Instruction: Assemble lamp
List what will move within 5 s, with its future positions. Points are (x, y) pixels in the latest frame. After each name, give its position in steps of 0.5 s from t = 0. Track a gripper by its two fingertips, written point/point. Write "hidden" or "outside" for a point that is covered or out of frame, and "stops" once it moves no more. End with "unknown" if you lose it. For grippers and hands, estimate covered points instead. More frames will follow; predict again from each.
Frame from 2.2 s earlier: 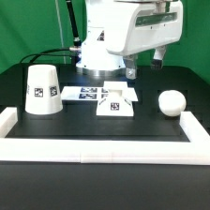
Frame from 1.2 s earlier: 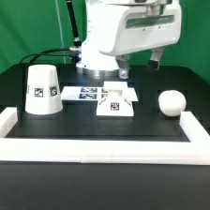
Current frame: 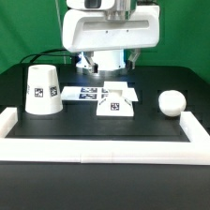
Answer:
white lamp base: (115, 100) (115, 100) (115, 100) (115, 100) (115, 100) (115, 100) (115, 100) (118, 102) (128, 112) (138, 119) (148, 122)
gripper: (96, 72)/(126, 69) (93, 76)/(123, 73) (96, 78)/(127, 77) (98, 82)/(129, 81) (97, 86)/(127, 85) (99, 90)/(129, 89) (103, 90)/(126, 89) (104, 90)/(127, 90) (118, 101)/(143, 100) (121, 106)/(147, 104) (137, 112)/(164, 109)

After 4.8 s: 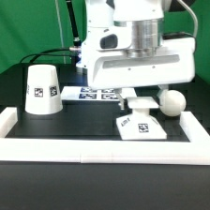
white lamp base: (141, 120) (157, 125) (168, 129) (170, 130) stops
gripper: (129, 109)/(156, 106) (148, 116)/(176, 113) (156, 119)/(186, 117) (156, 120)/(187, 118) (152, 119)/(191, 116) (150, 88)/(186, 86) (151, 91)/(186, 89) (158, 97)/(191, 95) (159, 94)/(192, 93) (153, 95)/(185, 94) (156, 94)/(188, 94)

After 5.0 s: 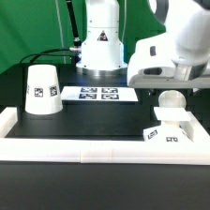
white lamp bulb: (172, 103) (170, 103) hidden hidden hidden hidden (161, 77) (159, 78) (157, 74) (155, 67) (154, 68)
gripper: (156, 94)/(188, 94) (156, 101)/(188, 101) (155, 108)/(186, 107) (151, 108)/(181, 109) (155, 109)/(180, 109) (155, 109)/(180, 109) (149, 92)/(176, 91) (147, 88)/(175, 87) (145, 81)/(175, 78) (142, 83)/(172, 80) (139, 69)/(171, 66)

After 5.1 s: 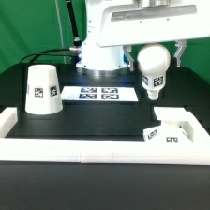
white lamp bulb: (154, 69) (161, 69) (163, 70) (165, 59) (173, 66) (175, 71) (175, 78) (175, 85) (176, 86) (175, 87) (176, 88)
gripper: (138, 70)/(171, 67) (147, 68)/(179, 66) (149, 69)/(181, 67) (151, 58)/(184, 56) (161, 64)/(194, 61) (161, 69)/(194, 67) (161, 73)/(194, 72) (162, 81)/(194, 79) (164, 81)/(196, 79) (160, 82)/(197, 80) (159, 82)/(198, 80)

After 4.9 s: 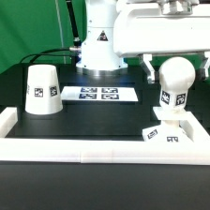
gripper: (159, 82)/(198, 80) (156, 70)/(196, 68) (155, 77)/(193, 74) (158, 79)/(197, 74) (156, 81)/(195, 76) (160, 81)/(192, 77) (157, 78)/(193, 79) (160, 75)/(191, 81) (165, 74)/(191, 83) (165, 75)/(191, 85) (162, 77)/(198, 84)

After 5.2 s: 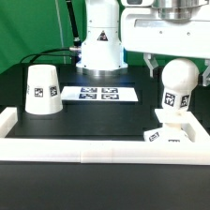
white lamp bulb: (179, 90) (179, 90) (179, 90) (178, 89) (178, 89) (178, 89) (179, 88) (181, 88) (177, 90) (174, 91) (175, 92)
gripper: (160, 78)/(199, 84) (156, 81)/(198, 81) (160, 83)/(197, 79) (165, 84)/(191, 78) (163, 84)/(192, 79) (161, 80)/(197, 81) (162, 79)/(197, 83) (173, 76)/(198, 83) (179, 77)/(195, 85) (170, 76)/(203, 83) (166, 78)/(207, 81)

